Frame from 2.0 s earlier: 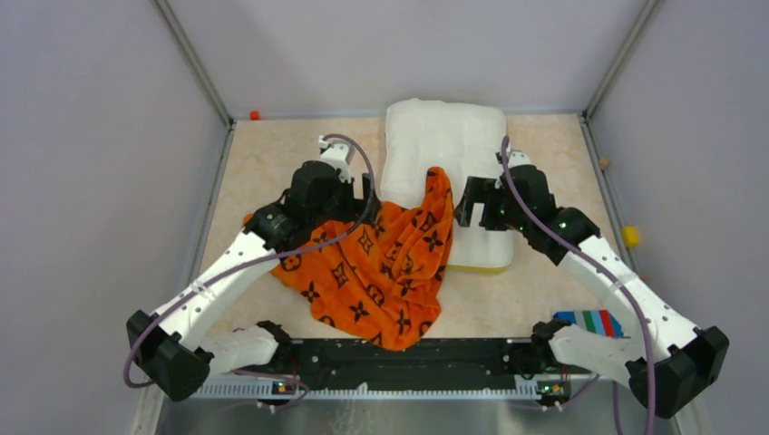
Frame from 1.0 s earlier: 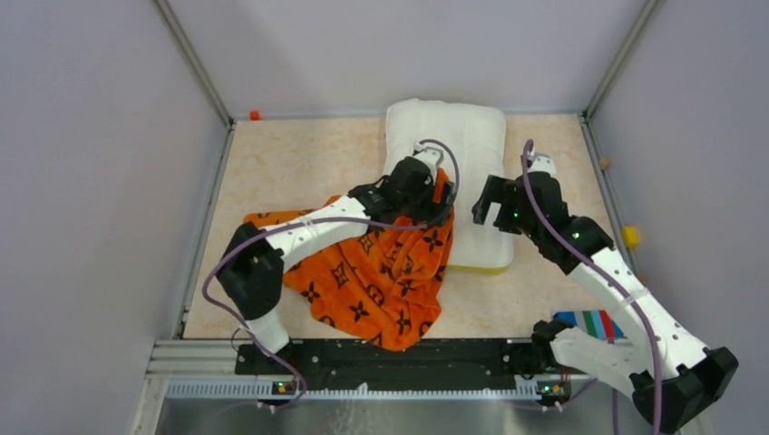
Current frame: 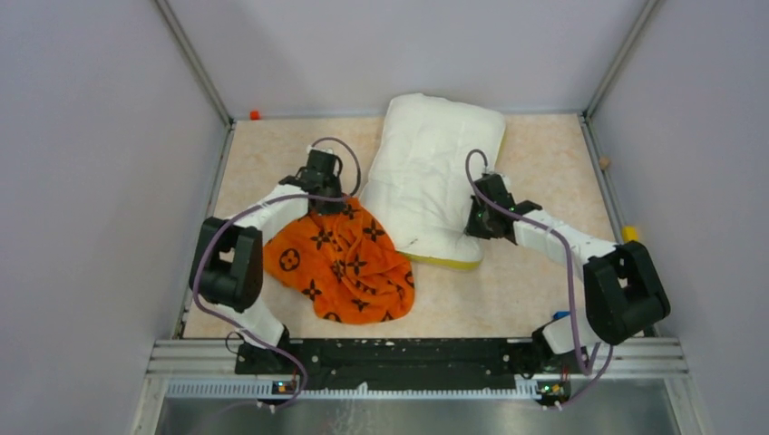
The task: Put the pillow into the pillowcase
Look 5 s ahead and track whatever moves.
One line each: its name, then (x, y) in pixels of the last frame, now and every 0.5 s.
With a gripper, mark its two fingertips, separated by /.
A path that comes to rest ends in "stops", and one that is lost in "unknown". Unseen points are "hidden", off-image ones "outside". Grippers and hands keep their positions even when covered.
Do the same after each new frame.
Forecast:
white pillow with yellow edge: (434, 181) (496, 186) (486, 184) (481, 184) (489, 181) (500, 177) stops
orange patterned pillowcase: (341, 261) (345, 266) (357, 256) (356, 254) (365, 254) (377, 255) (382, 256) (382, 256) (367, 230) (324, 215) (462, 192)
robot's left gripper: (341, 210)/(341, 210) (388, 228)/(388, 228) (433, 199)/(439, 201) (331, 202)/(363, 196) (311, 250)/(343, 240) (303, 253)/(334, 241) (288, 270)/(318, 252) (306, 286)/(321, 276) (285, 211)/(285, 211) (223, 147)/(223, 147) (351, 168)/(351, 168)
robot's right gripper: (470, 230)/(470, 231) (541, 193)/(562, 205) (490, 193)/(518, 200) (440, 228)/(468, 229) (503, 225)/(505, 225) (461, 217)/(490, 217) (420, 265)/(447, 254) (420, 281)/(440, 270) (429, 221)/(429, 221) (454, 176)/(454, 176) (533, 54)/(534, 54)

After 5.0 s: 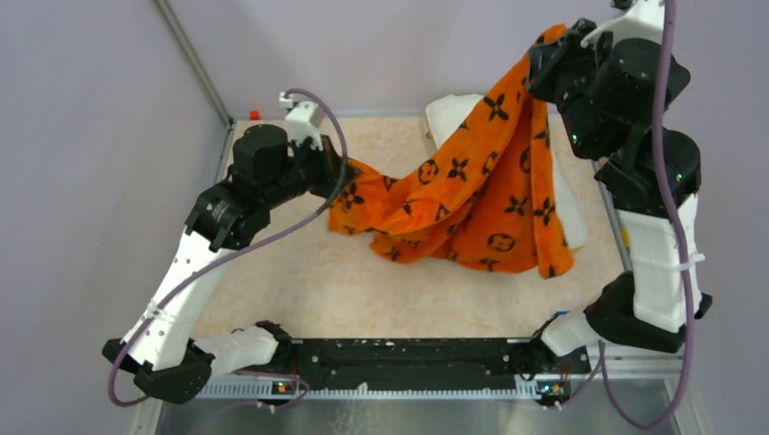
orange patterned pillowcase: (473, 190) (461, 189) (370, 231) (367, 236) (366, 237) (362, 237) (346, 228) (337, 210) (332, 203) (322, 203) (320, 202)
robot's left gripper: (358, 171)/(358, 171) (461, 236)/(461, 236) (334, 245)/(334, 245) (316, 218)/(347, 205) (327, 180)/(361, 173) (358, 183)/(388, 181) (344, 180)/(344, 180) (275, 174)/(275, 174) (284, 167)/(312, 154) (330, 218)/(361, 216) (340, 279)/(370, 282)
robot's right gripper: (534, 48)/(535, 49) outside (306, 145)/(309, 144) (318, 119)/(349, 116) (390, 190)/(423, 186) (397, 271)/(428, 266) (410, 267)/(410, 267) (406, 141)/(440, 138) (418, 209)/(448, 204) (405, 209)/(429, 215) (414, 207)/(432, 216)

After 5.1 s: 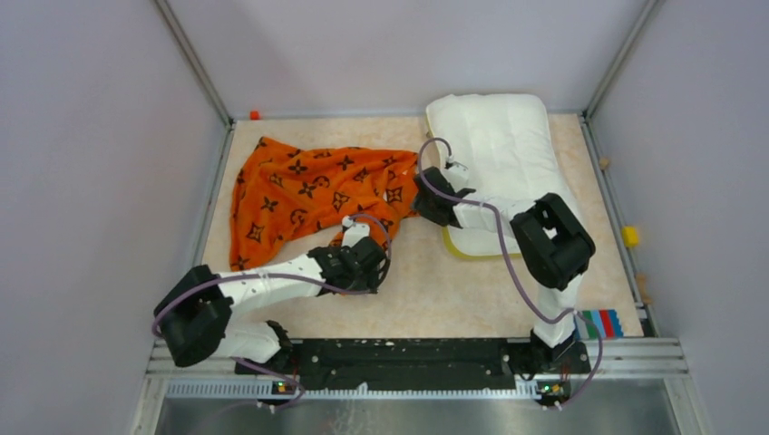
white pillow with yellow edge: (505, 175) (506, 174) (506, 174) (506, 174) (506, 174) (506, 174) (498, 177) (483, 181) (483, 181) (477, 181) (479, 174)
orange patterned pillowcase: (320, 202) (320, 202) (348, 208) (371, 214) (371, 214) (369, 212) (355, 209) (336, 211) (333, 211) (323, 211) (313, 211)
robot's left gripper: (342, 281)/(370, 284) (362, 281)/(362, 281) (425, 286)/(425, 286) (412, 251)/(432, 257) (341, 233)/(364, 219) (323, 235)/(327, 230) (262, 233)/(262, 233) (278, 222)/(306, 206) (402, 202)/(433, 209) (426, 210)/(426, 210) (382, 204)/(382, 204)
robot's right gripper: (417, 205)/(433, 214) (425, 193)/(425, 193) (447, 93)/(447, 93) (481, 137)/(507, 138) (447, 169)/(476, 169) (409, 214)/(436, 210) (419, 213)/(446, 210) (460, 194)/(488, 198) (475, 199)/(503, 204) (470, 212)/(500, 214) (461, 224)/(462, 224)

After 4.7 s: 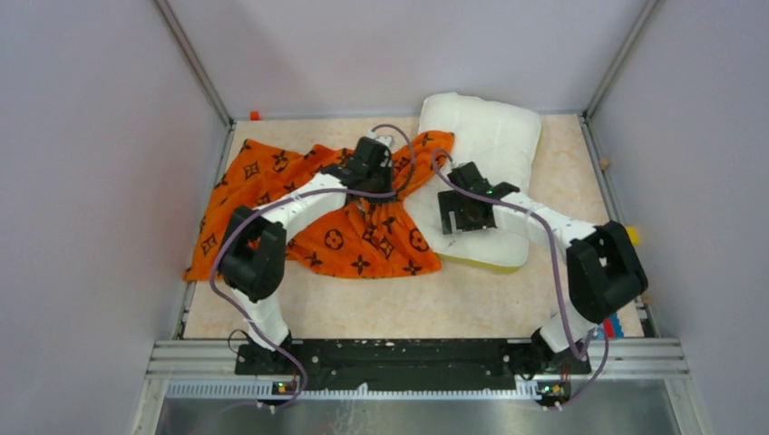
white pillow with yellow edge: (472, 181) (485, 168) (483, 153) (435, 153) (413, 189) (410, 195) (409, 196) (428, 182) (455, 193) (478, 220) (479, 222)
robot's left gripper: (394, 199)/(394, 199) (383, 207)/(383, 207) (426, 232)/(426, 232) (401, 217)/(422, 213) (318, 220)/(346, 206) (327, 223)/(359, 216) (370, 215)/(383, 215) (376, 190)/(376, 190) (412, 175)/(412, 175) (426, 191)/(441, 194) (339, 173)/(363, 168)
robot's right gripper: (450, 228)/(480, 224) (487, 204)/(487, 204) (492, 144)/(493, 144) (452, 139)/(452, 139) (383, 204)/(394, 204) (417, 127)/(443, 125) (435, 150)/(436, 150) (456, 142)/(457, 142) (512, 177)/(512, 177) (503, 189)/(528, 195) (403, 180)/(430, 176)

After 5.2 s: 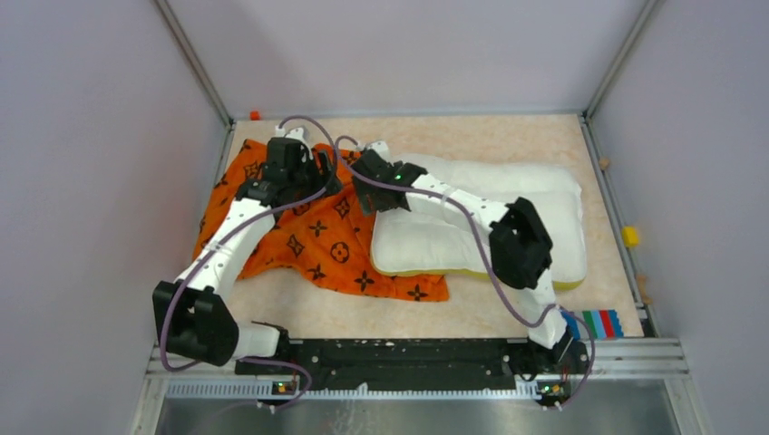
white pillow with yellow edge: (479, 222) (488, 219) (497, 210) (487, 210) (482, 225) (477, 225) (472, 235) (470, 235) (469, 224) (471, 212) (478, 215)
robot's left gripper: (319, 193)/(342, 186) (339, 208)/(363, 204) (358, 202)/(378, 200) (369, 205)/(369, 205) (367, 183)/(367, 183) (368, 181)/(368, 181) (364, 180)/(364, 180) (359, 177)/(360, 177) (364, 187)/(365, 187) (373, 208)/(374, 208) (378, 223)/(378, 223)
robot's right gripper: (372, 206)/(398, 197) (407, 216)/(408, 216) (428, 180)/(428, 181) (409, 136)/(410, 136) (401, 219)/(402, 219) (395, 214)/(395, 214) (388, 240)/(388, 240) (387, 248)/(388, 248) (389, 249)/(389, 249) (382, 190)/(383, 190) (382, 199)/(398, 201)

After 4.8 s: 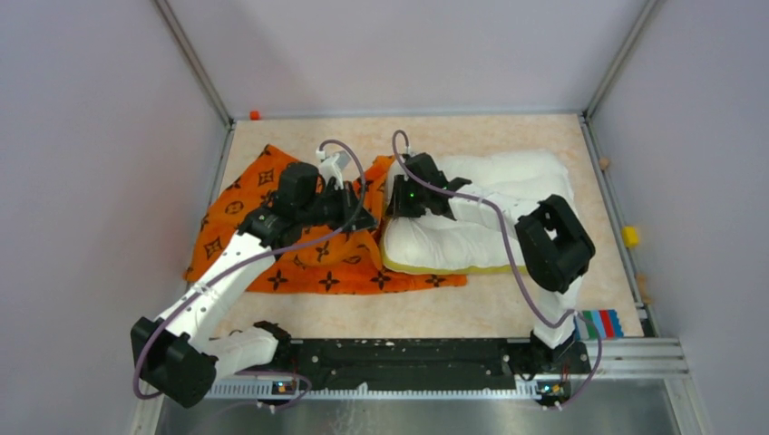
white pillow with yellow edge: (478, 214) (478, 219) (478, 217) (477, 213) (473, 216) (470, 219) (471, 226) (475, 234) (476, 236) (476, 236) (479, 245)
orange patterned pillowcase: (311, 227) (311, 228) (312, 228) (313, 230) (313, 235) (313, 240) (315, 245) (318, 249) stops
robot's left gripper: (378, 223)/(378, 223) (381, 222)/(381, 222) (381, 221)/(381, 221) (397, 226)/(397, 226) (389, 209)/(389, 209) (391, 218)/(392, 218) (385, 220)/(398, 217) (365, 190)/(390, 187) (366, 183)/(375, 183) (371, 181)/(371, 181) (381, 171)/(381, 171)
robot's right gripper: (388, 212)/(395, 212) (390, 200)/(413, 198) (406, 258)/(407, 258) (390, 218)/(391, 218) (381, 252)/(392, 254) (401, 210)/(420, 212) (409, 192)/(430, 191) (423, 219)/(423, 220) (415, 217)/(428, 218) (392, 188)/(410, 183) (406, 198)/(406, 198)

